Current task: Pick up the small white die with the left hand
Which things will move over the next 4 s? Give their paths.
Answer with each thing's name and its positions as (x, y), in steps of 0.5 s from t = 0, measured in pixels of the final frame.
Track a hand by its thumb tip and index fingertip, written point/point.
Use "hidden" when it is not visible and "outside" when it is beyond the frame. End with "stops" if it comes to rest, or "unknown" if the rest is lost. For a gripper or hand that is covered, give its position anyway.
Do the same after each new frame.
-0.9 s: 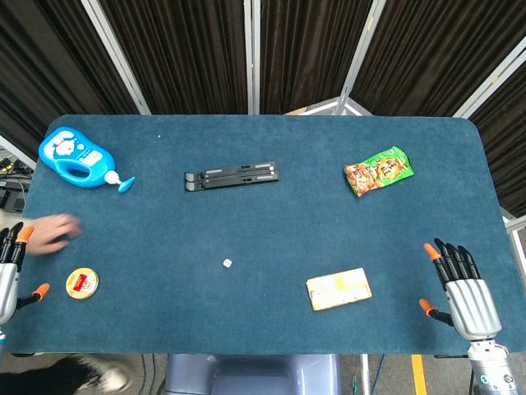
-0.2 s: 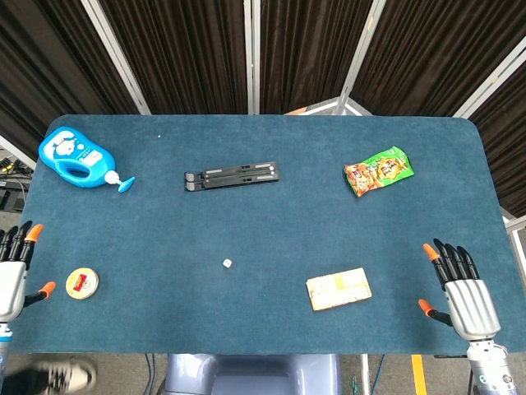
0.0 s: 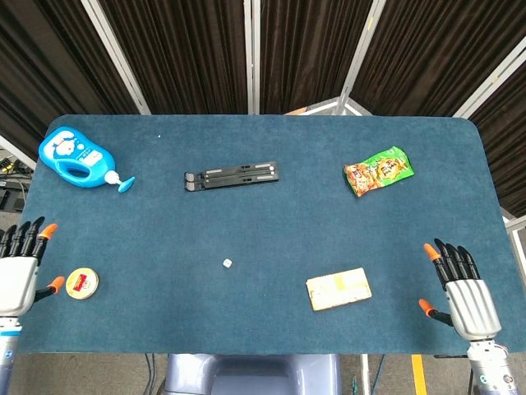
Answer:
small white die: (228, 263) (228, 263) (228, 263) hidden hidden hidden hidden (225, 235) (245, 219)
left robot hand: (62, 278)/(56, 225) (129, 249)/(140, 221) (201, 263)/(219, 237) (217, 263)/(233, 245) (228, 263)/(241, 251) (229, 261)/(239, 251) (219, 245)/(229, 234) (193, 239)/(212, 209) (162, 253)/(177, 220)
right robot hand: (421, 301)/(426, 245) (424, 300)/(431, 244) (429, 296)/(440, 239) (431, 296)/(444, 238) (432, 296)/(445, 238) (431, 297)/(444, 239) (429, 299)/(441, 240) stops

